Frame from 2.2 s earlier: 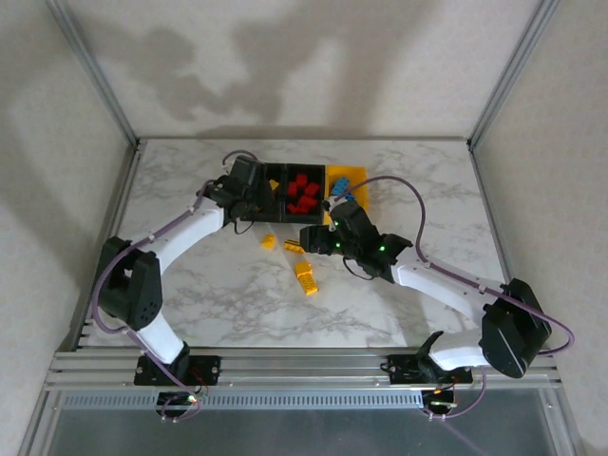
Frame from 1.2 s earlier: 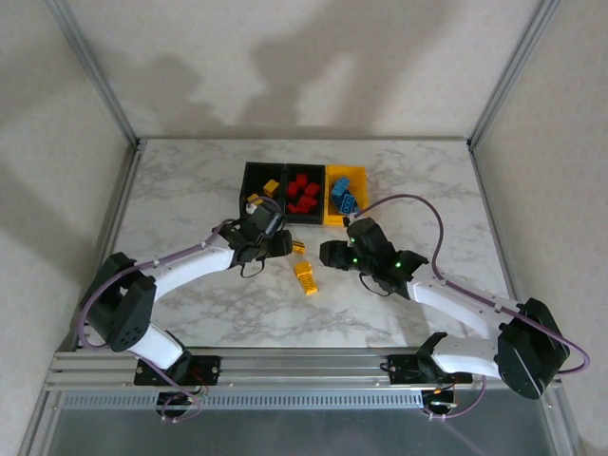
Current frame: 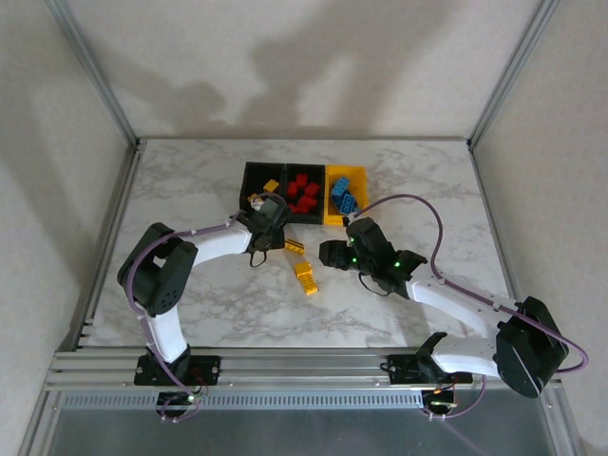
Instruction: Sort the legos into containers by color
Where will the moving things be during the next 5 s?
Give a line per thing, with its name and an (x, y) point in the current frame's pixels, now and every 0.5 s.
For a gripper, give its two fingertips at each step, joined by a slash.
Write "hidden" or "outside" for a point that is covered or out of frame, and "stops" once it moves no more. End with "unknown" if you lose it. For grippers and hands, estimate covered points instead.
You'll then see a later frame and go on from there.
robot's left gripper: (263, 238)/(276, 237) (262, 239)/(276, 238) (261, 240)/(268, 240) (257, 224)/(264, 224) (254, 175)/(260, 173) (250, 174)/(262, 172) (254, 188)/(273, 184) (263, 243)/(282, 232) (284, 246)/(300, 232) (290, 252)/(302, 243) (290, 240)/(296, 235)
robot's right gripper: (323, 250)/(341, 250) (323, 250)/(340, 250) (323, 250)/(340, 250) (323, 249)/(340, 250) (324, 248)/(341, 249) (326, 248)/(343, 249) (323, 244)/(343, 245) (327, 239)/(347, 240) (335, 241)/(355, 243) stops

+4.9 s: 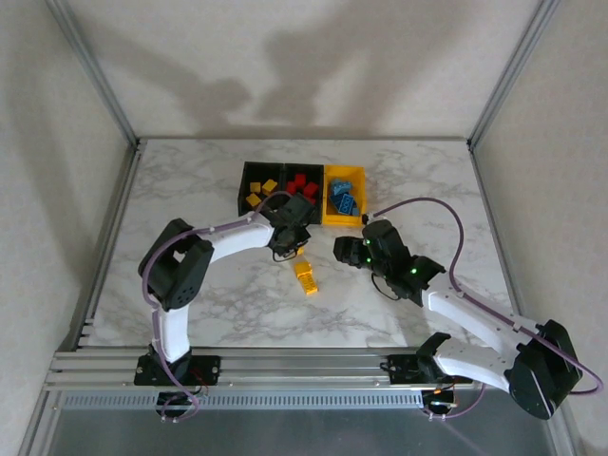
yellow lego brick with black stripes: (295, 246) hidden hidden (270, 202) hidden hidden (272, 202) (272, 202) (272, 202) hidden hidden
robot's left gripper: (292, 246)/(298, 242) (252, 207)/(258, 203) (253, 195)/(259, 192) (256, 201)/(268, 195) (253, 197)/(271, 188) (262, 227)/(286, 220) (284, 254)/(307, 248) (298, 269)/(317, 265) (304, 267)/(317, 264) (286, 243)/(299, 239) (250, 186)/(261, 179)
robot's right gripper: (339, 244)/(358, 246) (334, 245)/(353, 246) (334, 243)/(353, 245) (334, 243)/(353, 245) (333, 243)/(353, 245) (333, 240)/(354, 243) (341, 249)/(362, 251) (346, 256)/(366, 259) (346, 256)/(366, 259) (341, 254)/(361, 256) (324, 245)/(343, 246)

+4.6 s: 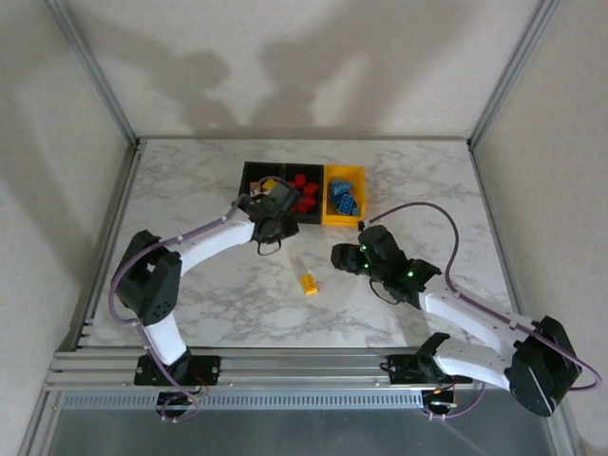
long yellow lego brick: (308, 284) (308, 284) (308, 284) (308, 284) (308, 284) (308, 284) (308, 284) (308, 284) (308, 283) (298, 264) (272, 219)
robot's left gripper: (277, 232)/(290, 228) (248, 179)/(259, 173) (256, 175)/(267, 169) (254, 178)/(269, 169) (263, 183)/(281, 175) (276, 240)/(295, 234) (296, 271)/(316, 267) (299, 283)/(316, 280) (304, 282)/(315, 280) (297, 265)/(308, 263) (259, 210)/(269, 205)
robot's right gripper: (336, 252)/(356, 253) (323, 245)/(343, 246) (324, 245)/(344, 246) (326, 245)/(346, 245) (328, 244)/(348, 245) (340, 247)/(360, 249) (350, 265)/(370, 268) (350, 271)/(369, 273) (350, 270)/(370, 273) (351, 268)/(370, 271) (336, 266)/(354, 268)

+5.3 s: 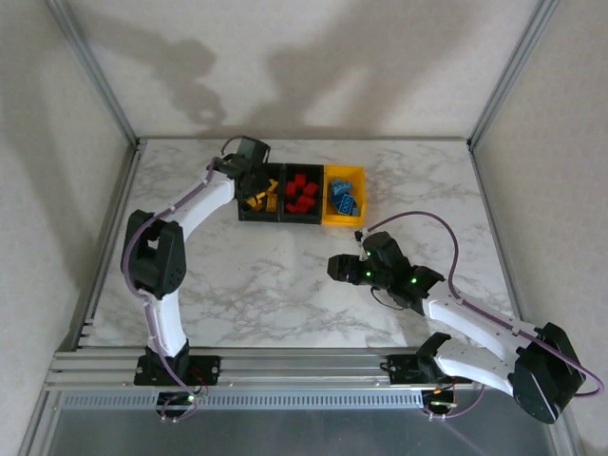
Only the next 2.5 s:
robot's left gripper: (250, 190)/(260, 185) (254, 200)/(265, 195) (250, 189)/(272, 178) (216, 195)/(248, 180) (153, 213)/(186, 194) (147, 236)/(178, 218)
robot's right gripper: (330, 265)/(348, 267) (330, 264)/(349, 266) (331, 259)/(353, 261) (341, 216)/(373, 222) (403, 191)/(438, 205) (434, 226)/(464, 244)

